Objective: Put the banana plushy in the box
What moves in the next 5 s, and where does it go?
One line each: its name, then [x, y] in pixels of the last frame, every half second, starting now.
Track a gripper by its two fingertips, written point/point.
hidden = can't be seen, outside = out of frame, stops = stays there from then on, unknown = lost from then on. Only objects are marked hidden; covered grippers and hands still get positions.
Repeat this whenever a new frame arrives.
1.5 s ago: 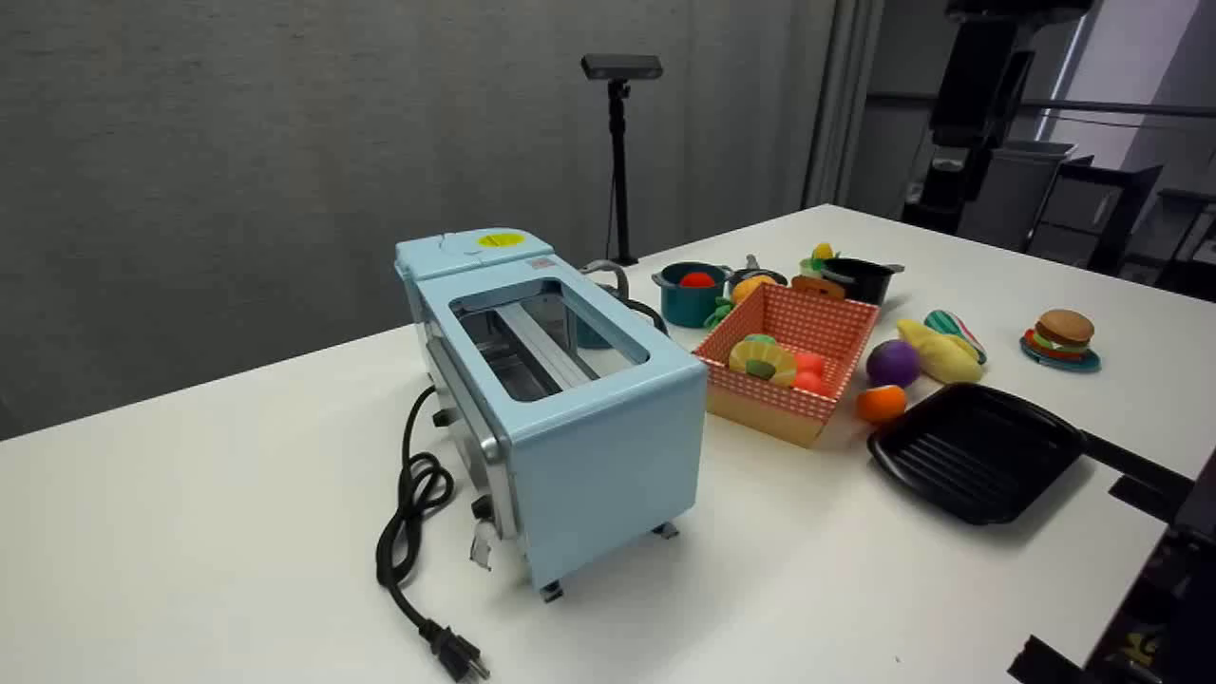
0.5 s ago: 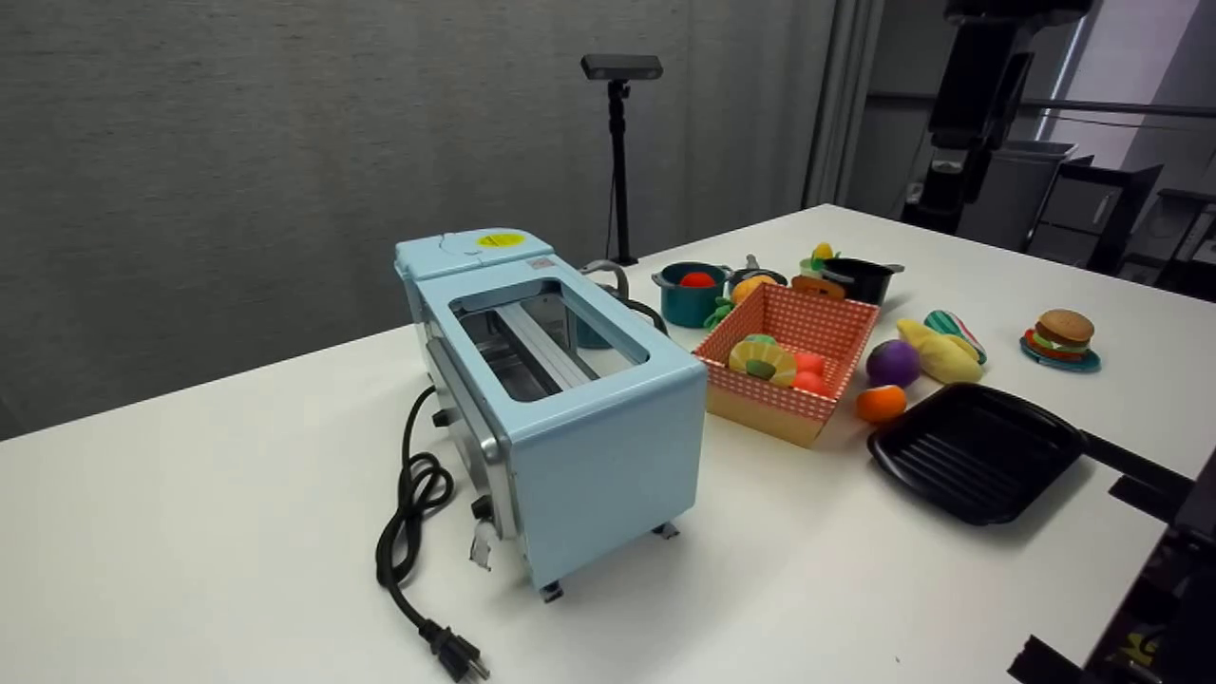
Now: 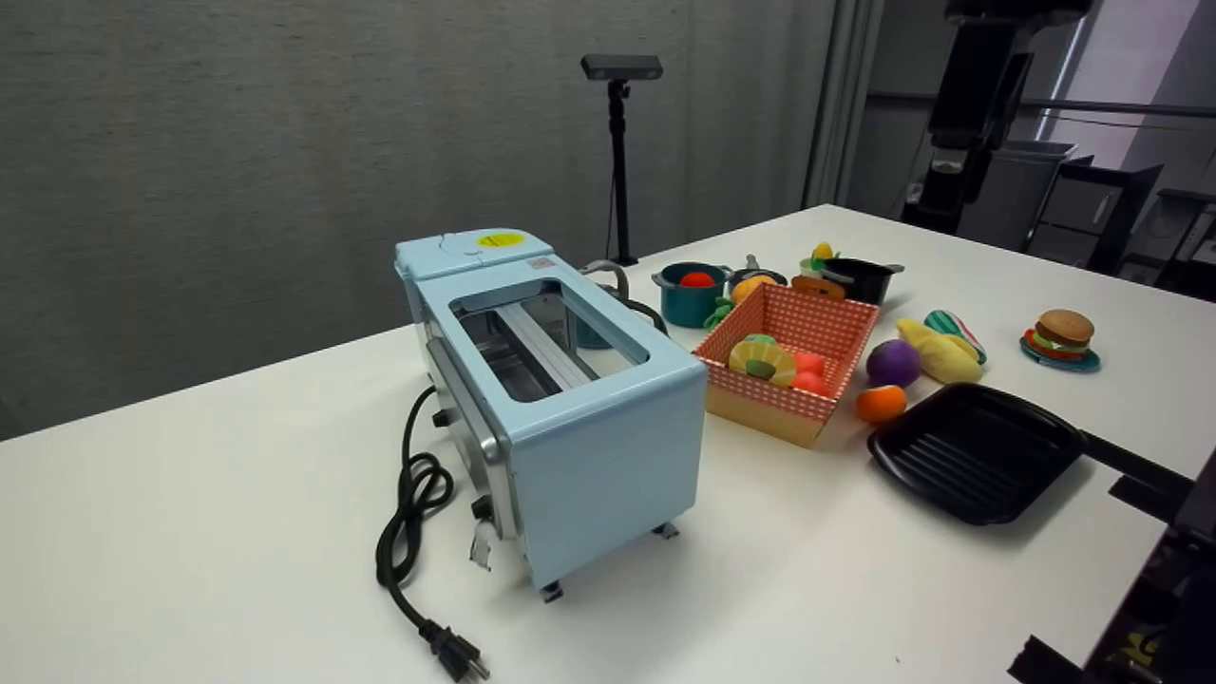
gripper: [959, 199]/[937, 210] [959, 199]/[937, 210] [959, 199]/[937, 210] [959, 199]/[937, 210] [959, 199]/[937, 210] [959, 199]/[937, 210] [952, 200]/[926, 210] [928, 192]/[889, 190] [923, 188]/[877, 173] [949, 169]/[903, 161] [990, 143]/[941, 142]

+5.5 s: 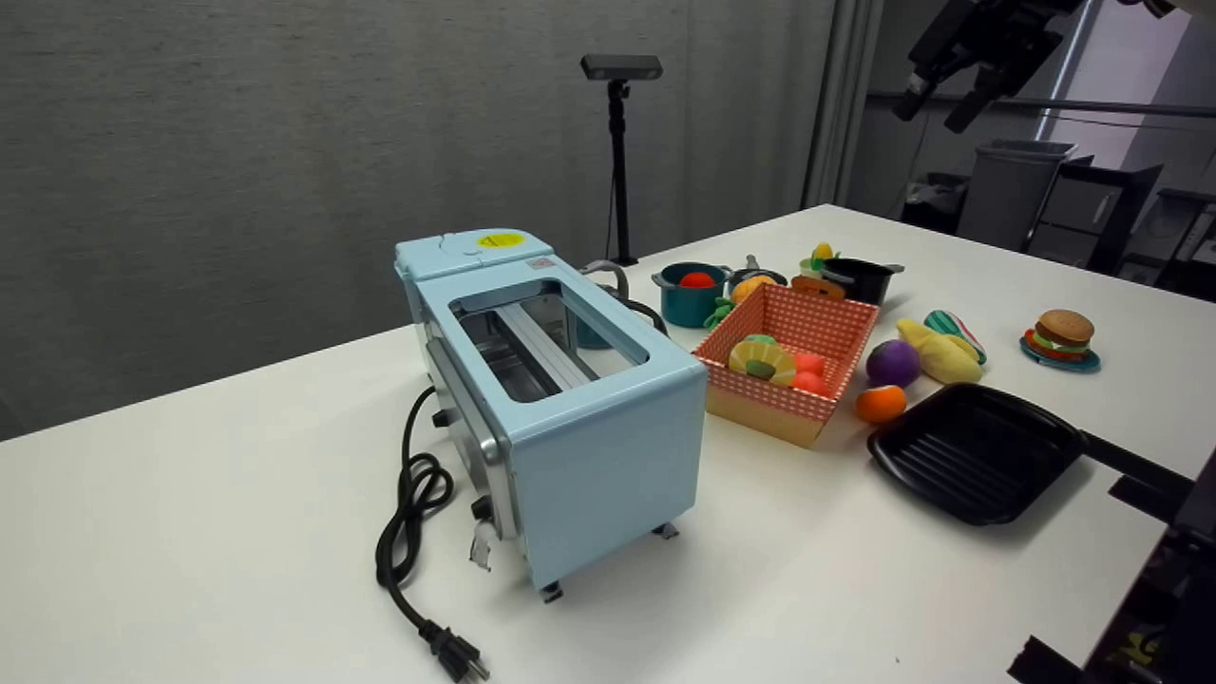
gripper: [952, 127]/[903, 118] [918, 161]/[873, 152] [945, 207]/[890, 200] [940, 229]/[885, 223] [926, 226]/[871, 218] [945, 215]/[888, 198] [983, 211]/[926, 191] [1006, 199]/[949, 170] [994, 211]/[937, 179] [1026, 207]/[959, 194] [1033, 194]/[963, 185]

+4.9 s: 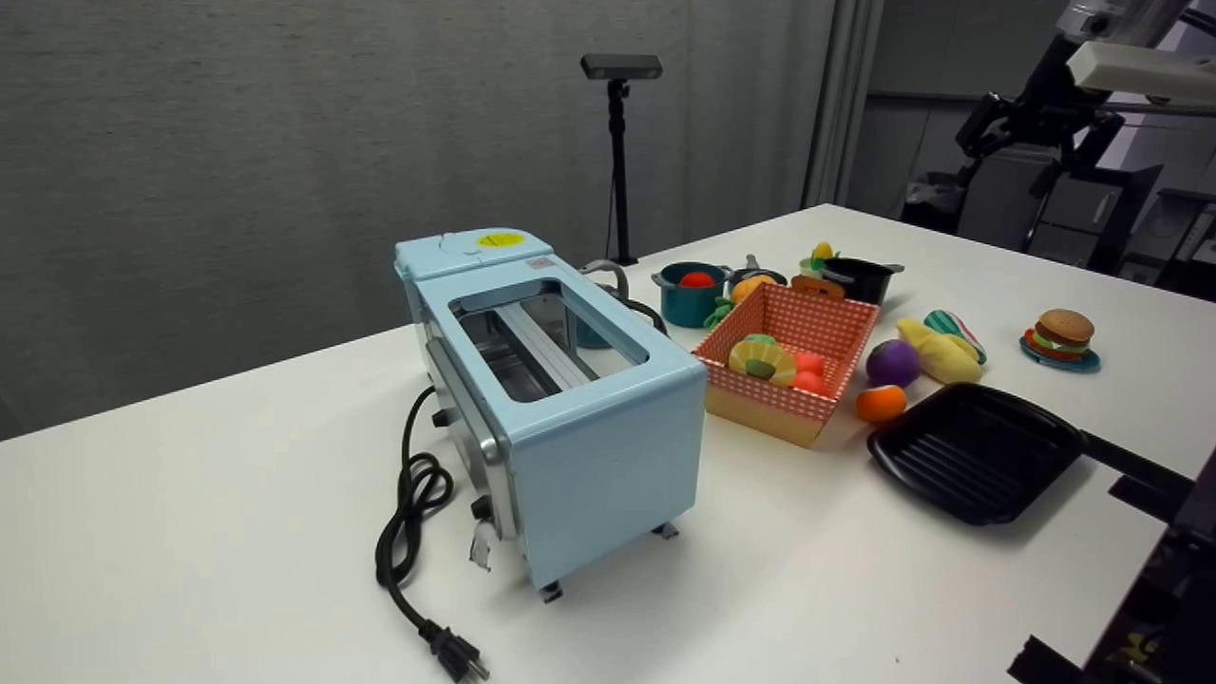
gripper: [1033, 194]/[964, 185] [1031, 198]/[962, 189] [1008, 243]/[941, 237] [977, 273]/[914, 268] [960, 282]/[898, 278] [959, 283]/[898, 280] [963, 306]/[901, 305] [959, 336]/[899, 337] [954, 344]/[895, 345] [951, 346]/[897, 347] [933, 351]/[913, 352]

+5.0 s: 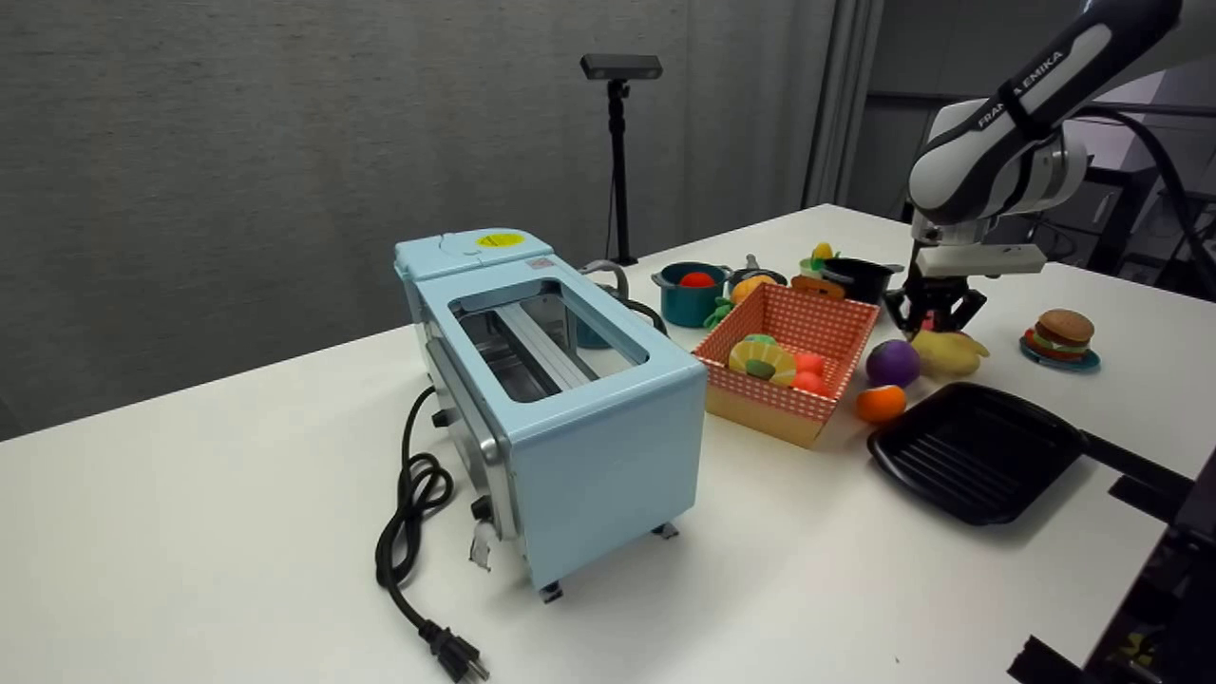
yellow banana plushy: [946, 352] [947, 345] [950, 322] [955, 300] [941, 300] [919, 294] [892, 284] [866, 274] stops
gripper: [933, 351]/[913, 352] [925, 348]/[921, 348] [927, 316]/[922, 316] [930, 297]/[925, 297] [910, 302]/[905, 302] [885, 299]/[881, 300] [844, 280]/[840, 281] [839, 273]/[831, 274] stops

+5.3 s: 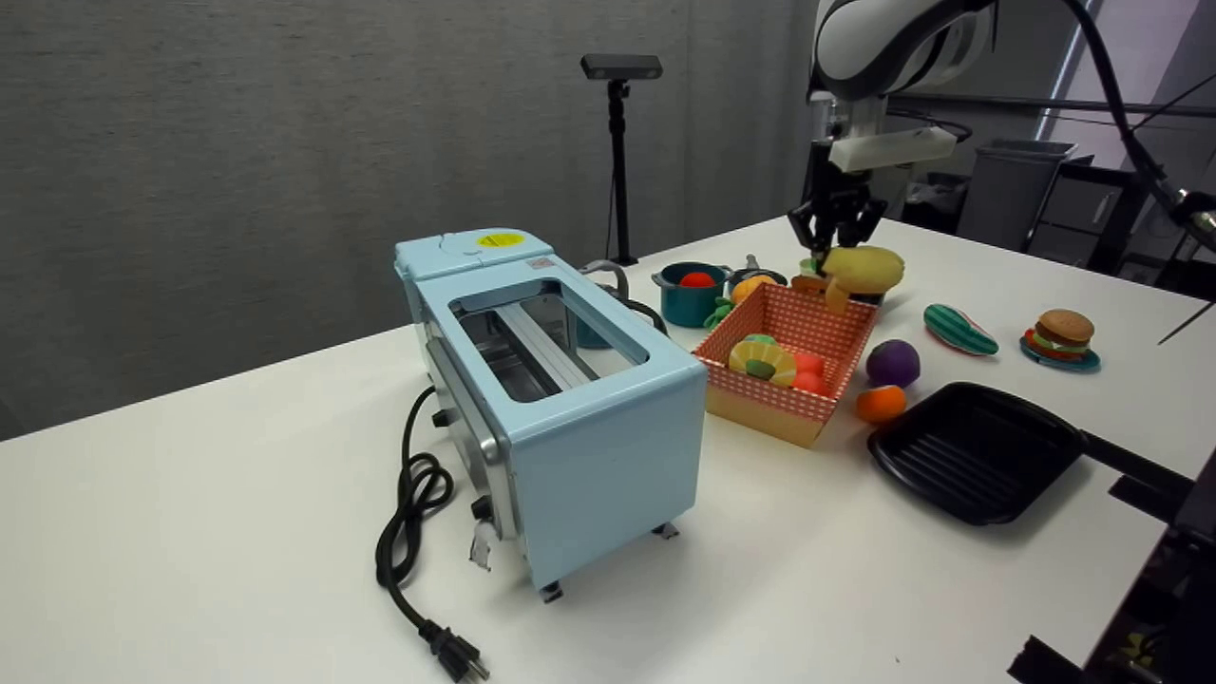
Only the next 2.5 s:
gripper: [841, 272]/[825, 275] [836, 274]/[832, 274] [846, 271]/[823, 275] [861, 261]/[809, 271] stops

